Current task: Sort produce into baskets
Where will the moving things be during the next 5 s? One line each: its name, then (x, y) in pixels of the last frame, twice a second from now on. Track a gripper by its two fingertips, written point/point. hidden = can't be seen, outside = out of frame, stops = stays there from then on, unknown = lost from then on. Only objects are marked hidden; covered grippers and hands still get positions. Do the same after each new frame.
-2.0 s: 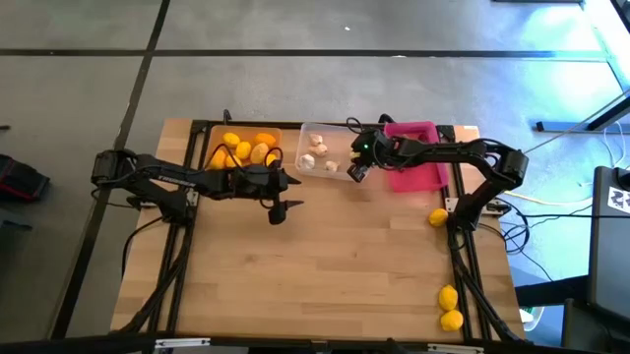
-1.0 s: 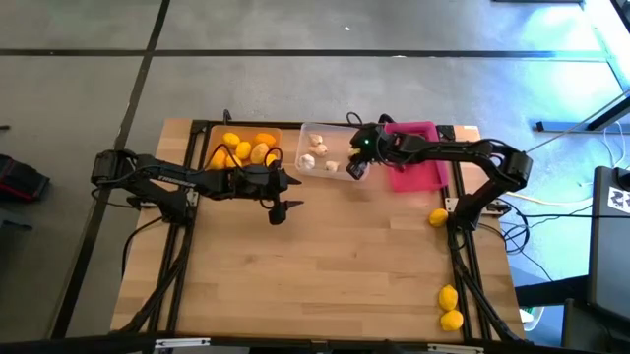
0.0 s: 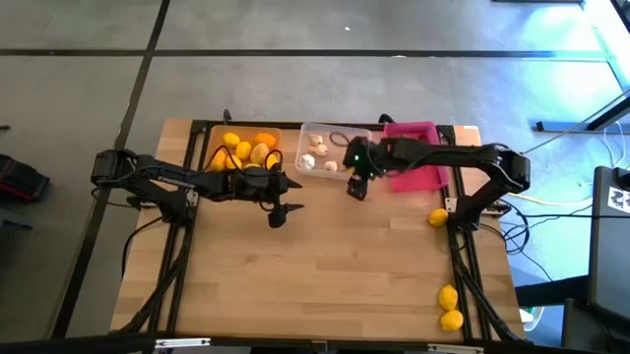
yellow lemon: (438, 217) (438, 217) (438, 217) hidden (438, 217) (438, 217) (438, 217) (439, 215) hidden hidden (368, 203)
robot's left gripper: (302, 188)/(304, 206) (304, 195)/(305, 213) (303, 200)/(307, 218) stops
robot's right gripper: (348, 183)/(355, 169) (374, 240)/(376, 222) (411, 250)/(412, 233) (428, 230)/(431, 214) (426, 224)/(431, 208) (430, 225)/(436, 205) (433, 225)/(439, 204) (441, 224)/(444, 208) (434, 222)/(436, 207) (403, 217)/(406, 201) (372, 214)/(375, 196)

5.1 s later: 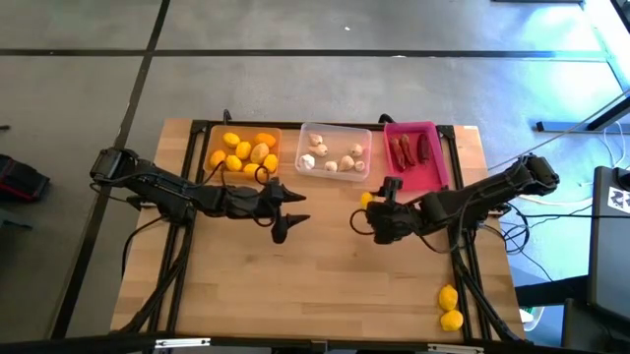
yellow lemon: (368, 203) (346, 205) (338, 209) (332, 213) (328, 215) (326, 212) (315, 199) (278, 170) (248, 154) hidden hidden
robot's left gripper: (306, 199)/(309, 217) (310, 196)/(312, 213) (313, 197)/(314, 214) (324, 203)/(322, 220) (337, 207)/(336, 223) (336, 204)/(335, 219) (325, 193)/(327, 208) (279, 161)/(290, 172) (247, 143)/(261, 149) (236, 133)/(252, 136) (230, 133)/(245, 135)
robot's right gripper: (368, 213)/(372, 195) (343, 213)/(346, 194) (329, 220)/(330, 201) (326, 221)/(327, 201) (326, 222)/(327, 203) (333, 224)/(336, 204) (343, 224)/(348, 205) (353, 228)/(358, 209) stops

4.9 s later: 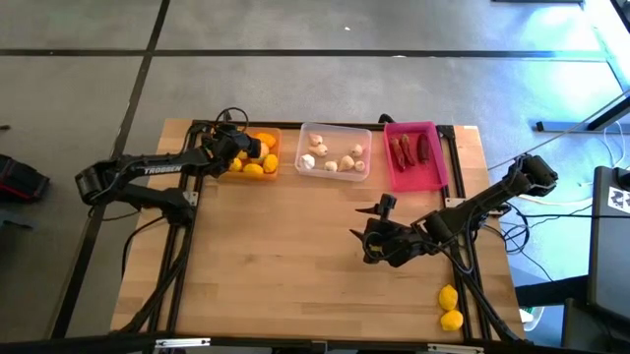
robot's left gripper: (231, 133)/(246, 135) (217, 140)/(237, 143) (248, 143)/(267, 149) (273, 161)/(286, 173) (276, 166)/(288, 180) (274, 163)/(287, 177) (274, 163)/(287, 177) (275, 162)/(288, 176) (275, 162)/(288, 176) (275, 163)/(289, 176) (288, 171)/(298, 187)
robot's right gripper: (351, 229)/(356, 211) (351, 229)/(356, 211) (350, 229)/(356, 211) (375, 245)/(376, 226) (420, 274)/(420, 256) (445, 297)/(440, 278) (451, 305)/(445, 286) (446, 302)/(440, 284) (443, 291)/(441, 282) (416, 269)/(416, 260) (388, 224)/(390, 216)

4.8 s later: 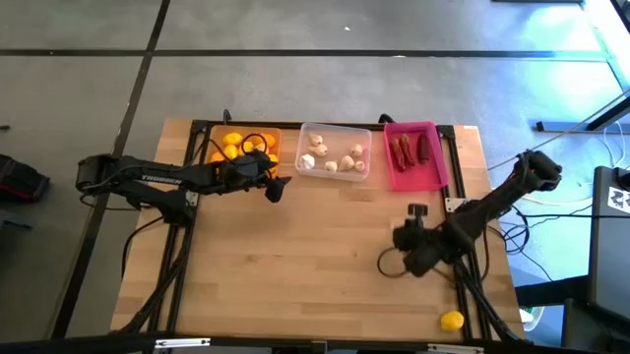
yellow lemon: hidden (360, 216) (345, 214) (331, 219) (328, 220) (327, 219) (326, 216) (309, 189) hidden hidden hidden
robot's left gripper: (278, 165)/(291, 178) (299, 182)/(303, 203) (316, 201)/(316, 227) (334, 207)/(335, 233) (334, 213)/(335, 234) (334, 217)/(334, 231) (334, 216)/(334, 227) (318, 191)/(323, 200) (276, 161)/(283, 167) (249, 149)/(258, 152) (245, 147)/(260, 151)
robot's right gripper: (399, 241)/(400, 232) (363, 221)/(365, 211) (342, 219)/(343, 208) (327, 223)/(328, 212) (324, 226)/(324, 215) (324, 226)/(324, 215) (328, 231)/(329, 209) (346, 244)/(345, 222) (343, 249)/(342, 227) stops

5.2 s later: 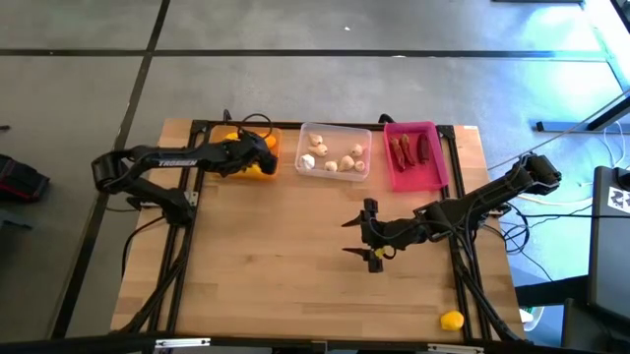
yellow lemon: (452, 321) (452, 321) (452, 321) hidden (452, 321) hidden hidden (397, 215) (373, 204) (365, 202) (358, 202)
robot's left gripper: (251, 149)/(266, 155) (275, 161)/(287, 171) (279, 164)/(291, 176) (279, 162)/(290, 174) (279, 162)/(290, 174) (279, 162)/(290, 174) (283, 162)/(294, 174) (300, 170)/(308, 184) (328, 191)/(333, 207) (353, 193)/(359, 208) (353, 194)/(360, 209)
robot's right gripper: (343, 248)/(342, 227) (371, 250)/(370, 230) (413, 283)/(411, 263) (443, 316)/(441, 296) (457, 328)/(454, 308) (446, 310)/(444, 299) (424, 275)/(424, 264) (397, 222)/(400, 212) (368, 207)/(371, 196) (360, 204)/(363, 193) (351, 206)/(355, 195)

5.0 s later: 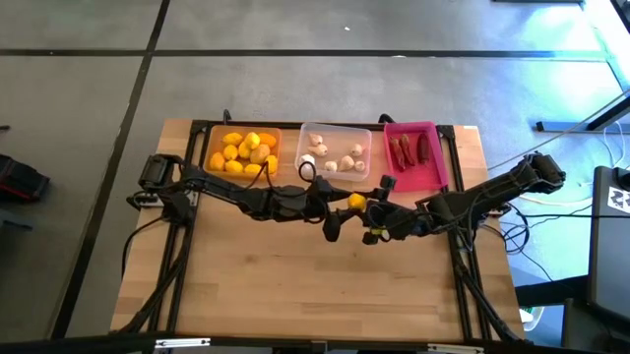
yellow lemon: (357, 203) (352, 202) (325, 185) (297, 169) hidden hidden hidden hidden (219, 143) stops
robot's left gripper: (353, 194)/(360, 209) (353, 193)/(358, 206) (353, 194)/(357, 205) (309, 170)/(317, 181) (244, 144)/(256, 150) (224, 143)/(235, 147) (215, 142)/(230, 147) (243, 142)/(256, 150) (278, 164)/(282, 170) (297, 200)/(297, 200) (288, 204)/(288, 204)
robot's right gripper: (350, 207)/(354, 195) (344, 207)/(349, 196) (349, 211)/(357, 191) (374, 227)/(380, 207) (365, 228)/(371, 209) (362, 230)/(367, 210) (361, 229)/(367, 210) (361, 228)/(367, 208) (361, 228)/(366, 209) (363, 227)/(364, 220) (375, 221)/(375, 221)

